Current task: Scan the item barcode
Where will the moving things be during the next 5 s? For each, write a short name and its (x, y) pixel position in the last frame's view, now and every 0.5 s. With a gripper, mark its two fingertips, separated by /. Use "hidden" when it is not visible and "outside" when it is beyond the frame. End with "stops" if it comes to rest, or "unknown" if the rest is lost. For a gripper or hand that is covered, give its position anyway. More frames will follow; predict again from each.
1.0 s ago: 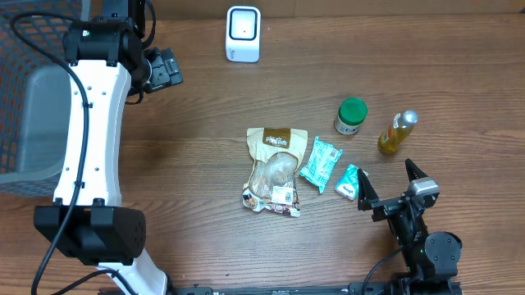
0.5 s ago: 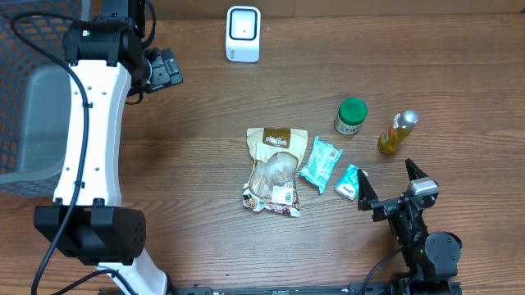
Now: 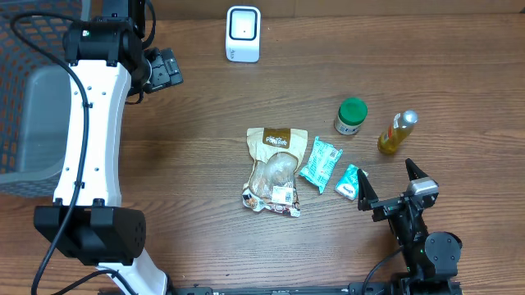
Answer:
robot's left gripper: (127, 96)/(170, 79) (82, 97)/(136, 71) (75, 117)/(130, 91) (120, 188)/(165, 169) (145, 166)/(181, 150) (157, 170)/(193, 164) (157, 177)/(194, 174) (146, 173)/(189, 174) stops

